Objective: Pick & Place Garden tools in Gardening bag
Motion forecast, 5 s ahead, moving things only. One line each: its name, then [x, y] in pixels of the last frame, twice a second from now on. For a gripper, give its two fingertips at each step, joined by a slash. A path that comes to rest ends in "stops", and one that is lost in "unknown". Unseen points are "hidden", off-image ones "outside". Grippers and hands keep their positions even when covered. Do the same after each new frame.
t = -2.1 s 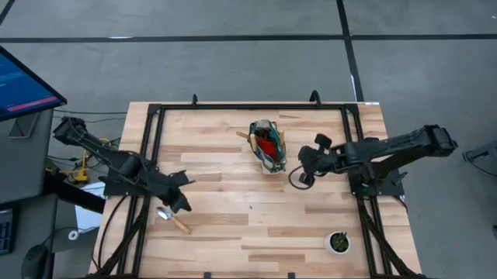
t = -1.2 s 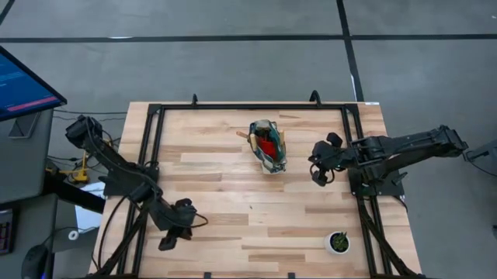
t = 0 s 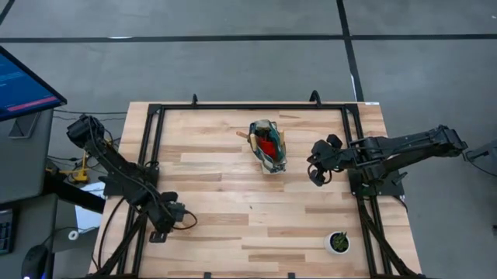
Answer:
wooden-handled garden trowel: hidden hidden hidden [181, 215] [196, 165] [206, 133] [214, 132] [218, 143] [226, 145] [234, 146] [237, 150]
robot's left gripper: [174, 221]/[172, 231] [187, 223]/[183, 232] [188, 225]/[186, 230] [196, 219]/[196, 221] [203, 149]/[204, 150] [189, 109]/[188, 109] [208, 104]/[206, 103] [228, 125]/[226, 123] [237, 132]/[236, 129] [239, 131]/[238, 128] [243, 136]/[242, 133]
robot's right gripper: [307, 160]/[308, 159] [307, 159]/[308, 159] [307, 159]/[308, 159] [307, 156]/[308, 155] [291, 150]/[291, 150] [278, 129]/[281, 119] [253, 132]/[256, 118] [244, 119]/[248, 105] [243, 141]/[244, 126] [239, 152]/[240, 137] [236, 154]/[236, 140]

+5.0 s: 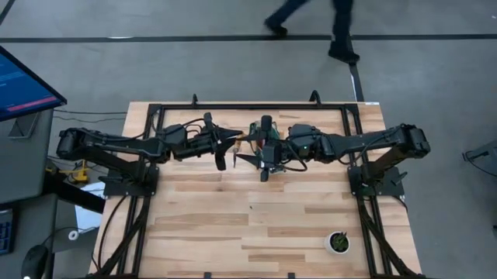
wooden-handled garden trowel: [237, 150] [238, 150] [233, 150] [230, 153] [229, 153] [229, 152] [238, 144] [260, 125] [293, 125] [297, 132] [294, 139]
robot's left gripper: [243, 136]/[242, 133] [243, 136]/[242, 133] [243, 139]/[243, 135] [243, 138]/[243, 135] [243, 139]/[243, 135] [243, 138]/[243, 135] [243, 139]/[243, 136] [243, 138]/[242, 133] [237, 133]/[235, 129] [230, 148]/[230, 148] [237, 154]/[237, 154]
robot's right gripper: [236, 154]/[236, 140] [236, 149]/[236, 140] [236, 146]/[236, 142] [237, 149]/[237, 140] [229, 155]/[228, 140] [229, 149]/[228, 140] [230, 147]/[230, 142] [242, 132]/[242, 127] [291, 126]/[292, 122] [292, 140]/[294, 138] [291, 146]/[292, 144]

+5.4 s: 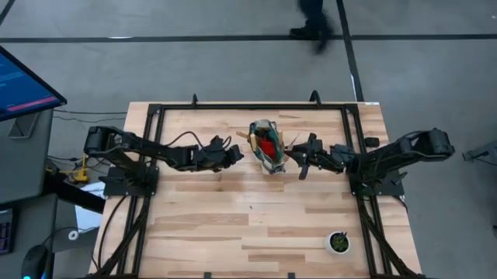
wooden-handled garden trowel: [290, 145] [279, 150] [293, 131] [296, 142] [280, 157] [266, 161] [266, 157] [273, 153] [276, 153] [273, 153] [271, 155]
robot's left gripper: [243, 155]/[243, 155] [242, 147]/[242, 147] [242, 145]/[242, 145] [243, 145]/[243, 145] [244, 150]/[244, 150] [245, 151]/[245, 151] [243, 150]/[244, 150] [242, 137]/[242, 137] [255, 136]/[255, 136] [257, 140]/[257, 140] [259, 141]/[259, 141]
robot's right gripper: [284, 150]/[285, 148] [272, 154]/[272, 151] [278, 139]/[279, 135] [290, 139]/[291, 136] [273, 167]/[273, 163] [260, 164]/[260, 160] [260, 161]/[261, 158] [266, 158]/[267, 154] [268, 157]/[269, 154] [265, 156]/[266, 153] [257, 159]/[257, 156]

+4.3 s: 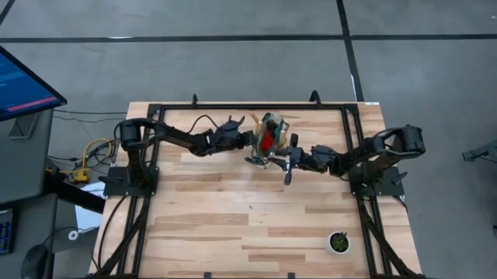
green and beige gardening bag: [269, 140] [270, 145] [271, 148] stops
robot's right gripper: [266, 157]/[267, 154] [259, 157]/[260, 153] [254, 162]/[254, 158] [262, 164]/[262, 161] [288, 148]/[290, 145] [285, 146]/[286, 143] [280, 146]/[282, 143] [278, 148]/[279, 145] [278, 153]/[279, 149] [277, 156]/[279, 151] [280, 156]/[284, 145]

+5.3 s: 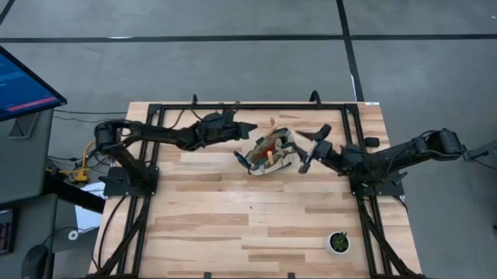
robot's left gripper: [258, 127]/[258, 127] [242, 115]/[242, 115] [234, 111]/[234, 111] [230, 112]/[230, 112] [196, 115]/[196, 115] [192, 147]/[192, 147] [184, 158]/[184, 159] [188, 177]/[188, 177] stops
robot's right gripper: [288, 144]/[294, 133] [271, 129]/[273, 125] [271, 142]/[271, 141] [286, 129]/[286, 129] [333, 123]/[333, 123] [331, 135]/[331, 135] [316, 152]/[316, 152] stops

